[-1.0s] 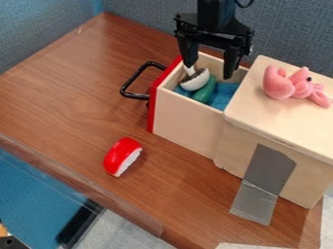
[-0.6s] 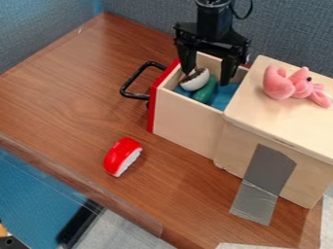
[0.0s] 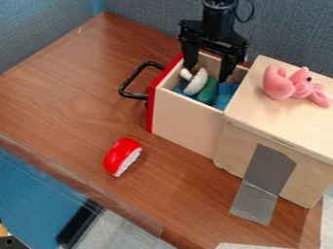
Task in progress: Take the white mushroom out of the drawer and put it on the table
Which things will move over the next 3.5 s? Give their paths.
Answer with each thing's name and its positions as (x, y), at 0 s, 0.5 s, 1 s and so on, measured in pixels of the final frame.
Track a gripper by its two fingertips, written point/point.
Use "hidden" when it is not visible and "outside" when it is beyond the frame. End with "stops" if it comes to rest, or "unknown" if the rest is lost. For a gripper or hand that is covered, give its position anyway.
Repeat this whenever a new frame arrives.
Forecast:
white toy mushroom: (194, 81) (186, 86) (187, 83) (146, 72) (106, 61) (85, 70) (76, 93) (69, 111)
green toy cucumber: (207, 92) (200, 90) stops
black robot gripper: (188, 69)/(222, 82) (179, 83)/(207, 95) (187, 76)/(204, 86) (145, 66)/(163, 72) (103, 55)/(122, 58) (77, 62)/(101, 62) (62, 80)/(92, 78) (50, 95)/(85, 91)

